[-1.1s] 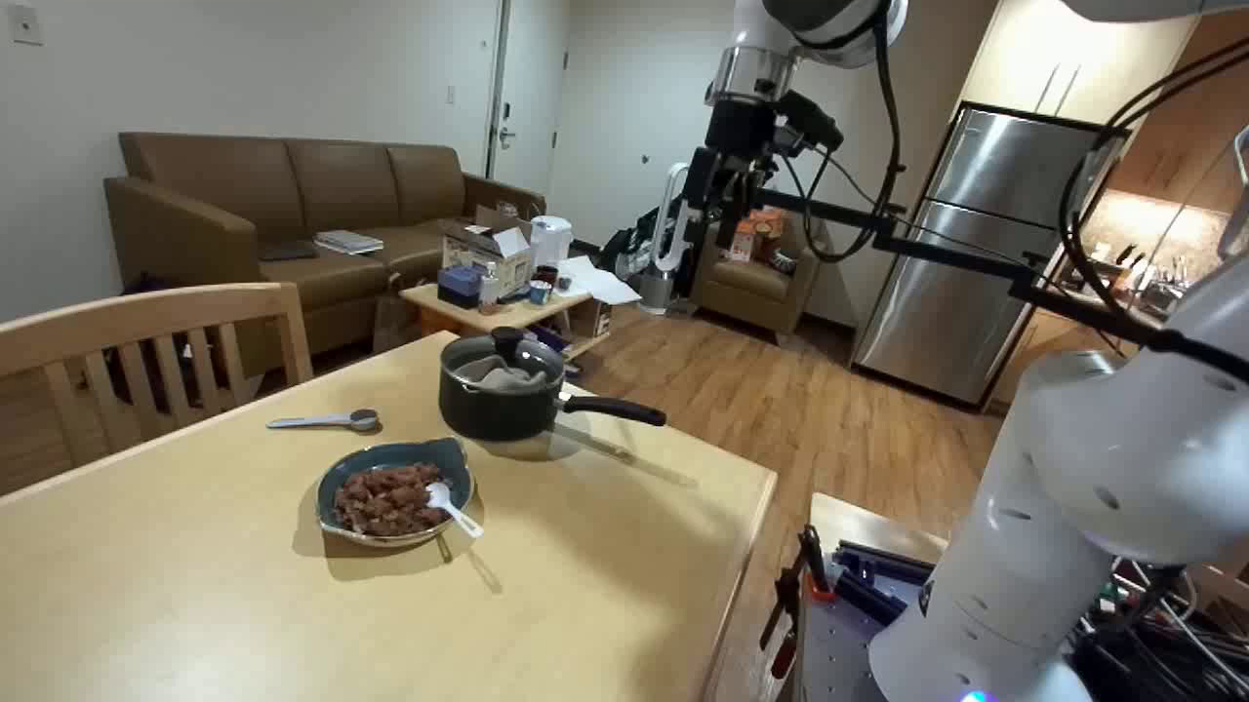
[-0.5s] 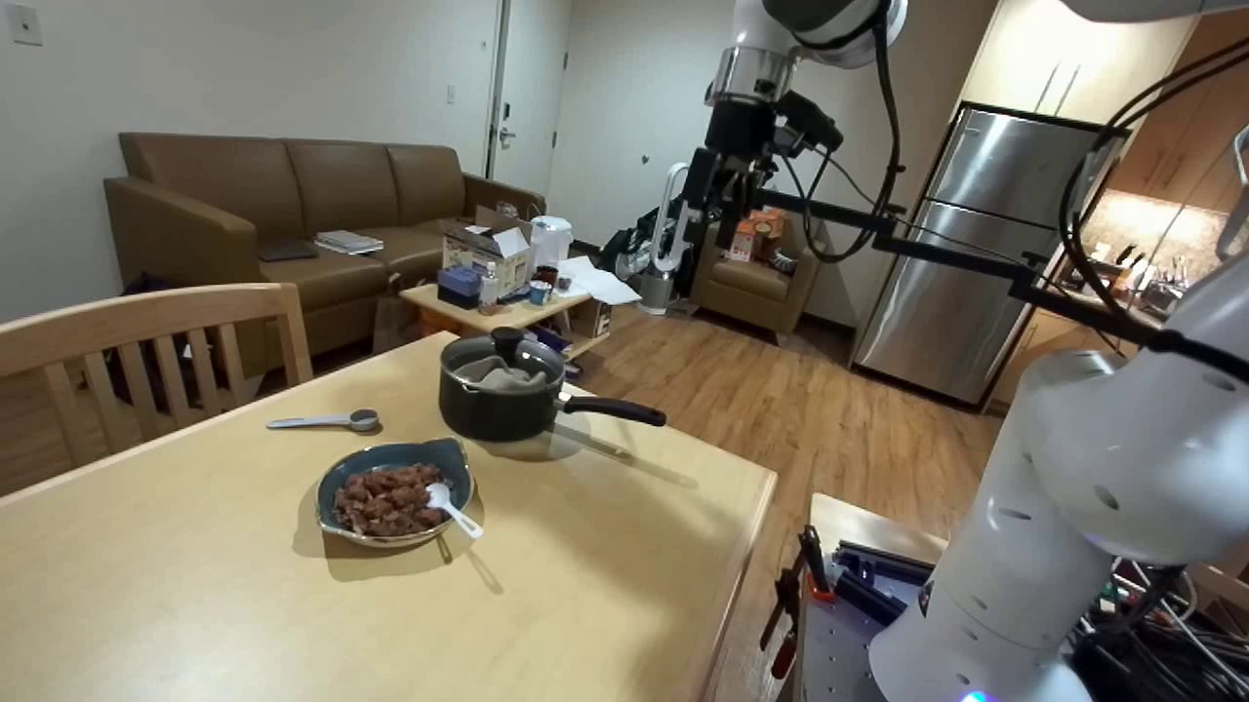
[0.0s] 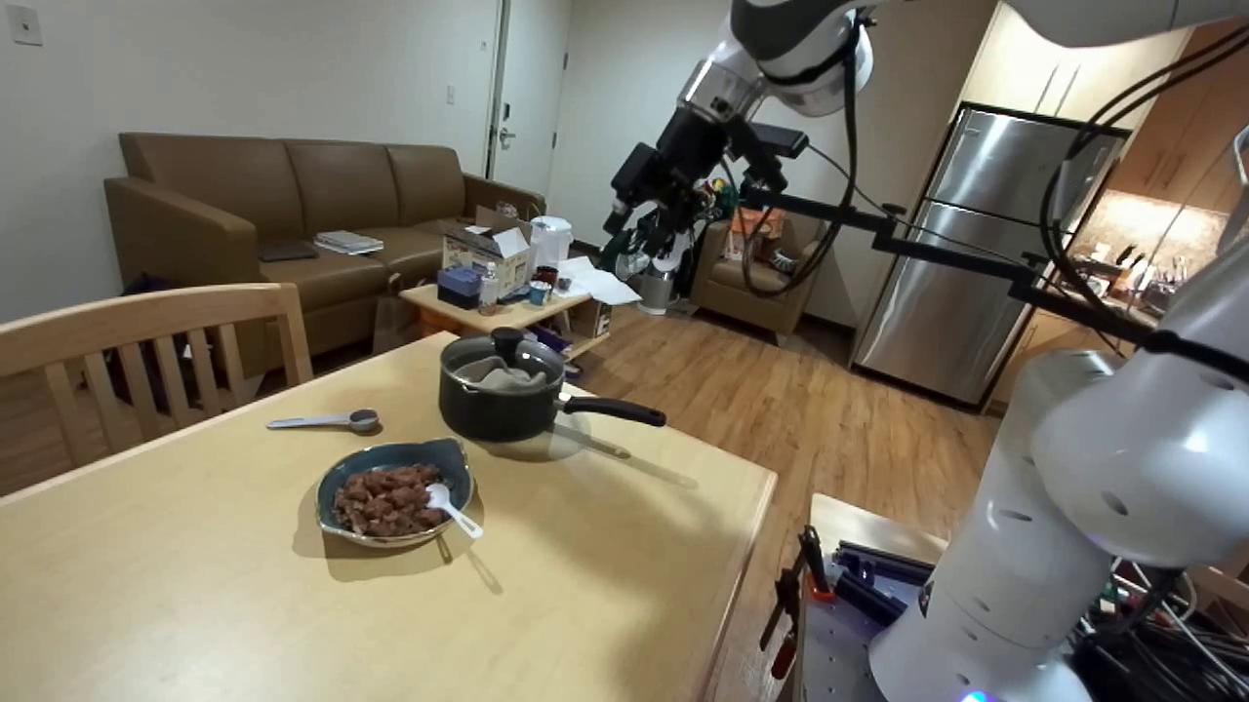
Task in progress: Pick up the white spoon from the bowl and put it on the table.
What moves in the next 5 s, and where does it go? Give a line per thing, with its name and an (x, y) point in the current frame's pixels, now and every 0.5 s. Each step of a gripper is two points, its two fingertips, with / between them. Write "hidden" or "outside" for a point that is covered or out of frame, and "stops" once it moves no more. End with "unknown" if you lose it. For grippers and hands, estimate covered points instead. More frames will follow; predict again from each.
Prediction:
gripper: (648, 254)/(612, 235) (531, 359)/(488, 338) (515, 369)/(469, 353) (492, 429)/(441, 439) (504, 453)/(452, 476) (511, 456)/(453, 483) (517, 475)/(457, 507) (521, 483)/(462, 517) (517, 502)/(458, 536) (491, 536)/(445, 563) (465, 549)/(447, 560)

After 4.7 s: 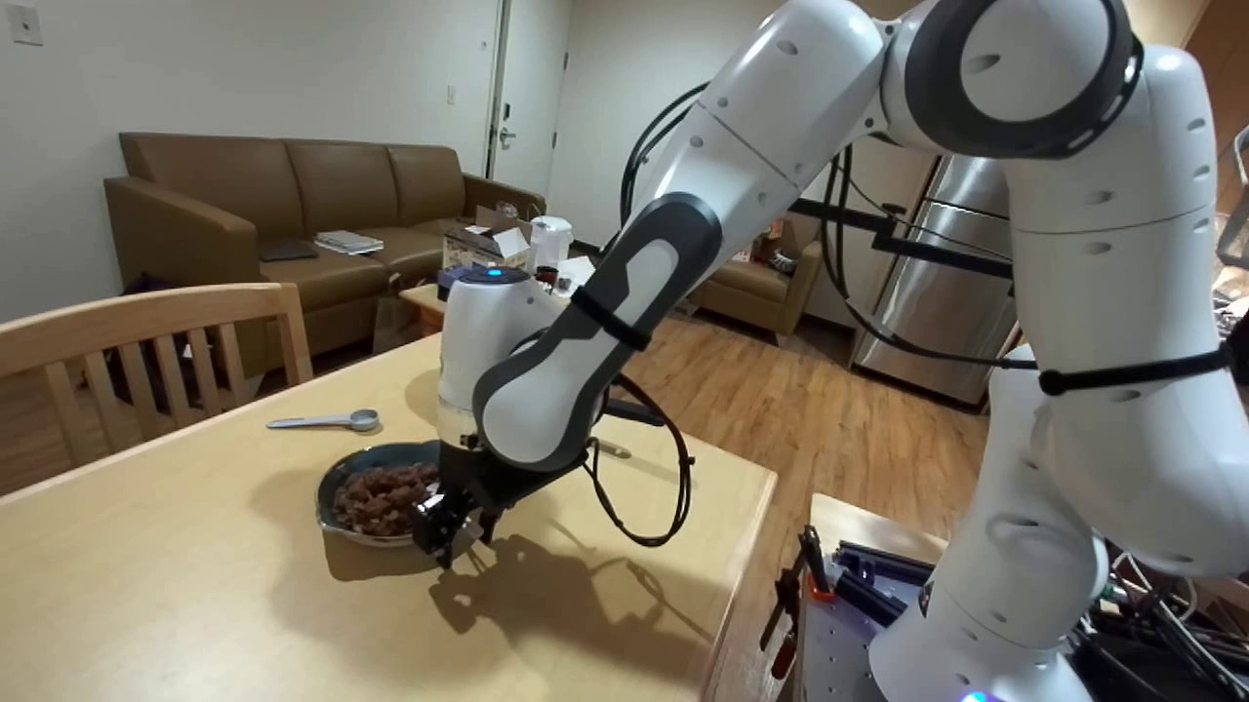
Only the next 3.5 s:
white plastic spoon: (451, 513) (427, 509) (403, 505) (393, 484) (437, 472) (502, 489) (545, 505) (539, 505)
gripper: (483, 541)/(445, 563) (457, 555)/(450, 559) (429, 550)/(426, 552) (404, 496)/(402, 497) (456, 488)/(454, 489) (526, 505)/(524, 505) (571, 513)/(569, 513) (574, 516)/(572, 517)

